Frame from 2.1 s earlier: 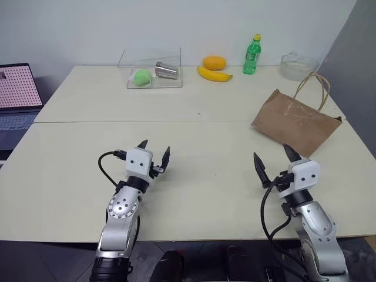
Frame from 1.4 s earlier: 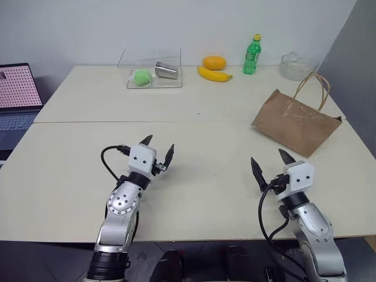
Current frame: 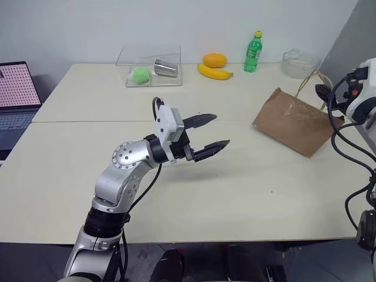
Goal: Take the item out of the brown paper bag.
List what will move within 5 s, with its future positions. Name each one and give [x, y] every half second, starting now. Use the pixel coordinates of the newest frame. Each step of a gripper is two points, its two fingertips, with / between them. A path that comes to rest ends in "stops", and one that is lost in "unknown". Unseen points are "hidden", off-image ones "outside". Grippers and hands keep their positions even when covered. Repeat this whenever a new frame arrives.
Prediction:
brown paper bag: [298, 120] [289, 114] [279, 107] [263, 100] [229, 107] [195, 114] [186, 118] [188, 119] [190, 120] [192, 120] [194, 120]
left gripper: [217, 116]/[230, 140] [208, 122]/[222, 144] [198, 130]/[213, 149] [188, 139]/[204, 155] [179, 142]/[197, 157] [170, 146]/[189, 159] [168, 144]/[188, 158] [153, 134]/[176, 147] [146, 127]/[171, 138] [151, 118]/[173, 129] [154, 86]/[161, 91]
right gripper: [316, 86]/[320, 85] [305, 74]/[308, 72] [296, 57]/[299, 54] [278, 45]/[281, 42] [234, 51]/[237, 48] [189, 57]/[192, 54] [175, 64]/[178, 61] [176, 70]/[179, 66] [185, 85]/[190, 74] [200, 109]/[208, 89] [217, 138]/[232, 121]

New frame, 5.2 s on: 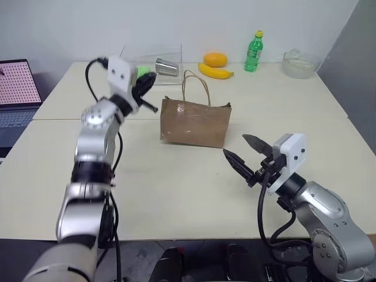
brown paper bag: [195, 120] [190, 122] [188, 126] [186, 134] [188, 150] [190, 159] [190, 160] [191, 158] [193, 153] [195, 149] [197, 145]
left gripper: [156, 73]/[156, 76] [173, 87]/[173, 90] [172, 102]/[172, 105] [165, 128]/[165, 130] [169, 157]/[168, 159] [172, 170]/[169, 181] [174, 184]/[168, 198] [182, 186]/[175, 199] [195, 171]/[191, 179] [209, 156]/[207, 160] [211, 146]/[210, 149]
right gripper: [223, 149]/[242, 135] [230, 152]/[250, 140] [228, 160]/[247, 146] [223, 162]/[239, 147] [219, 166]/[235, 149] [219, 182]/[233, 163] [221, 197]/[233, 177] [220, 203]/[231, 181] [217, 206]/[227, 182] [213, 209]/[222, 183] [203, 219]/[207, 189]

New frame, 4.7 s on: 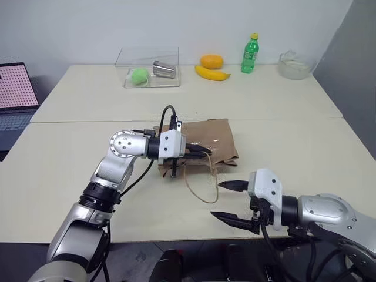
brown paper bag: [196, 147] [198, 144] [200, 143] [202, 145] [203, 144] [204, 147] [201, 147] [199, 147] [197, 147] [196, 143] [194, 139]
ketchup bottle: hidden hidden hidden [204, 145] [203, 144] [204, 146] [202, 147] [200, 148] [199, 149] [197, 148] [193, 147]
left gripper: [212, 152]/[210, 155] [213, 144]/[211, 147] [214, 125]/[213, 128] [214, 87]/[214, 90] [218, 99]/[217, 102] [219, 100]/[219, 103] [217, 98]/[216, 100] [214, 94]/[214, 96] [211, 90]/[211, 93] [204, 90]/[204, 93] [199, 89]/[199, 92]
right gripper: [210, 212]/[217, 185] [202, 209]/[205, 190] [205, 198]/[205, 195] [214, 206]/[214, 203] [209, 187]/[216, 167] [241, 217]/[247, 194] [227, 203]/[229, 180] [208, 183]/[207, 160] [188, 163]/[186, 141] [189, 162]/[187, 138] [186, 162]/[184, 135]

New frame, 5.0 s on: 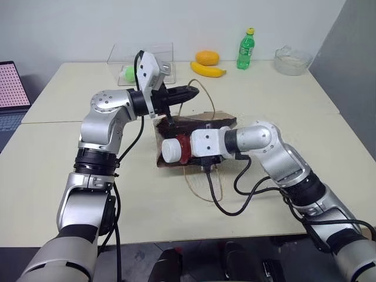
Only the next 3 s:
brown paper bag: [194, 139] [190, 132] [193, 132] [192, 134] [192, 132] [191, 129] [192, 127]
ketchup bottle: [193, 147] [210, 114] [291, 109] [287, 137] [289, 144] stops
left gripper: [199, 89]/[199, 92] [198, 90]/[198, 92] [198, 89]/[198, 91] [201, 89]/[201, 91] [186, 93]/[191, 98] [161, 99]/[175, 108] [133, 122]/[154, 130]
right gripper: [186, 162]/[184, 135] [202, 133]/[209, 97] [279, 118]/[292, 95] [279, 146]/[286, 122] [267, 147]/[277, 124] [244, 147]/[261, 128] [227, 150]/[250, 135]

